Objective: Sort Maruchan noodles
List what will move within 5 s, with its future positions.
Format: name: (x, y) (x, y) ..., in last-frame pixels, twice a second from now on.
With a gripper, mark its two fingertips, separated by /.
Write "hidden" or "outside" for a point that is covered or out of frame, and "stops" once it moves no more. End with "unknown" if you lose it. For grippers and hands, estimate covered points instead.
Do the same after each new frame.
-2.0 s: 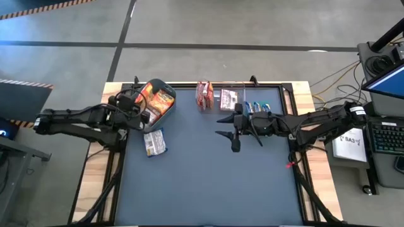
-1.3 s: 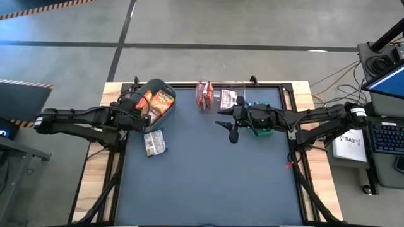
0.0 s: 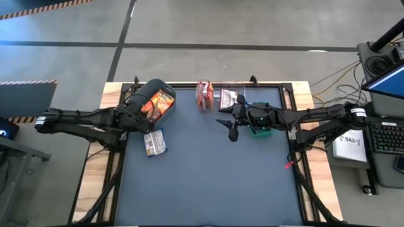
robot's left gripper: (146, 112)/(147, 112) (146, 112)/(147, 112) (146, 112)/(147, 112) (144, 112)/(147, 113) (137, 110)/(142, 112) (134, 106)/(138, 108) (137, 108)/(141, 110) (159, 133)/(161, 137) (155, 147)/(157, 152) (140, 148)/(141, 148) (163, 153)/(163, 153)
robot's right gripper: (216, 119)/(218, 112) (216, 119)/(218, 112) (216, 120)/(218, 112) (216, 120)/(218, 112) (216, 120)/(218, 112) (216, 120)/(218, 112) (216, 120)/(218, 112) (219, 135)/(221, 129) (210, 143)/(211, 137) (192, 148)/(194, 141) (191, 147)/(193, 139)

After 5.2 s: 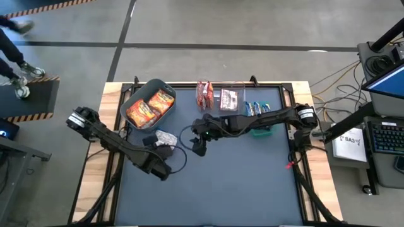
blue and white snack packet: (163, 141) (163, 142) (163, 143) (164, 143) (172, 144) (179, 145) (185, 146) stops
robot's left gripper: (165, 151)/(165, 151) (160, 142)/(160, 142) (152, 120)/(152, 120) (153, 122)/(153, 122) (153, 122)/(153, 122) (158, 129)/(159, 131) (173, 147)/(174, 151) (172, 156)/(172, 157) (177, 154)/(177, 154) stops
robot's right gripper: (191, 142)/(193, 135) (185, 133)/(187, 127) (168, 134)/(170, 127) (166, 137)/(167, 131) (168, 136)/(168, 135) (185, 138)/(185, 138) (208, 137)/(208, 137) (205, 141)/(206, 138) (191, 142)/(196, 135) (185, 149)/(189, 142) (184, 149)/(186, 145)

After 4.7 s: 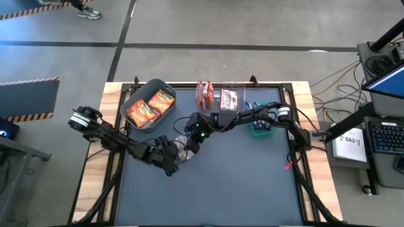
blue and white snack packet: (183, 148) (184, 147) (199, 124) (232, 119) (264, 114) stops
robot's left gripper: (178, 153)/(178, 153) (180, 152)/(180, 152) (179, 143)/(179, 143) (178, 136)/(178, 136) stops
robot's right gripper: (184, 149)/(186, 144) (185, 148)/(186, 146) (199, 136)/(200, 133) (242, 113)/(244, 111) (263, 106)/(266, 105) (264, 110)/(267, 109) (263, 105)/(266, 104) (266, 109)/(269, 108) (260, 109)/(263, 108) (261, 112)/(264, 110) (267, 108)/(269, 107)

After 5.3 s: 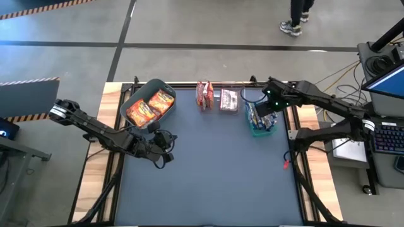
robot's right gripper: (266, 108)/(268, 108) (265, 115)/(268, 114) (262, 112)/(266, 110) (266, 103)/(267, 103) (264, 109)/(264, 109) (263, 104)/(263, 104) (263, 112)/(263, 112) (262, 106)/(262, 106) (266, 116)/(266, 116) (263, 109)/(263, 109) (264, 107)/(264, 107)

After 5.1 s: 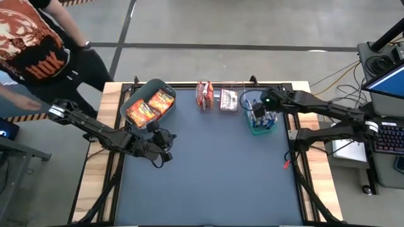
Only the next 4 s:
robot's left gripper: (177, 136)/(177, 136) (169, 136)/(169, 136) (158, 132)/(158, 132) (152, 127)/(152, 127) stops
robot's right gripper: (264, 103)/(264, 103) (252, 105)/(252, 105) (246, 116)/(246, 116) (252, 119)/(252, 119) (254, 121)/(254, 121) (256, 122)/(256, 122) stops

